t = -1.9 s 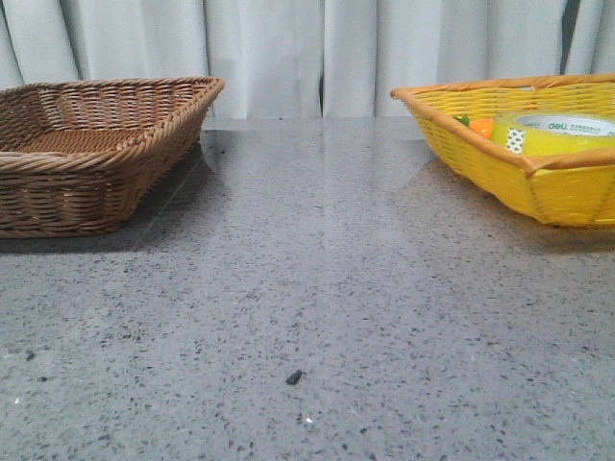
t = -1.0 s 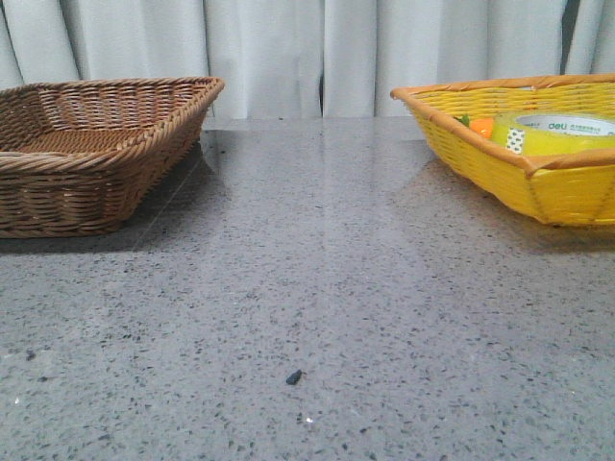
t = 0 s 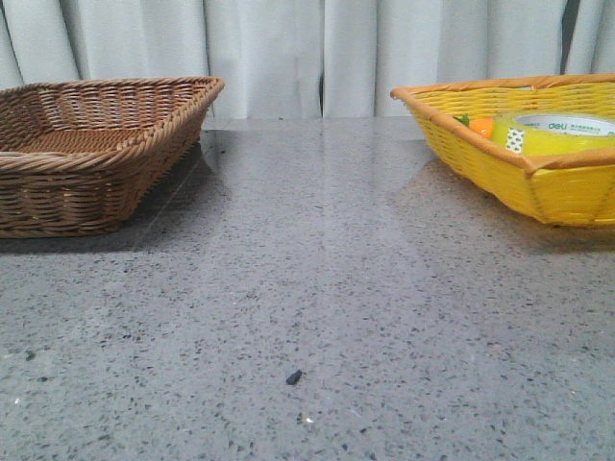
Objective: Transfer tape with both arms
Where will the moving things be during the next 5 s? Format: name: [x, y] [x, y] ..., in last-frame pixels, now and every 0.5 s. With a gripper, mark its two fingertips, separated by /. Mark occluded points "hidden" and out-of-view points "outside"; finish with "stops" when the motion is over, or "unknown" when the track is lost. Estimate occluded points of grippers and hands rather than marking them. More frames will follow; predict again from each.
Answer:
yellow tape roll: [561, 153] [561, 153] [561, 153] [561, 153] [561, 153] [561, 153] [561, 153] [550, 57] [476, 94] [401, 131] [342, 161]
right black gripper: outside outside outside outside outside [548, 13]/[613, 23] [490, 133]/[559, 138] [480, 33]/[511, 31] outside outside outside

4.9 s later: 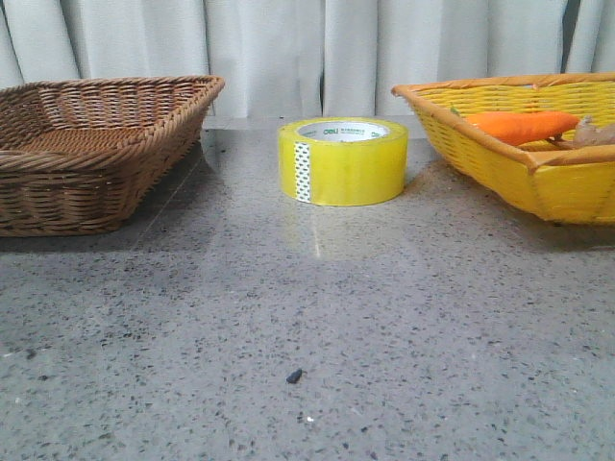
yellow tape roll: [342, 161] [342, 161] [342, 161] [347, 145] hidden hidden [31, 145] stops
left black gripper: outside outside [260, 118]/[325, 114] [288, 116]/[320, 115] outside outside outside outside outside outside outside

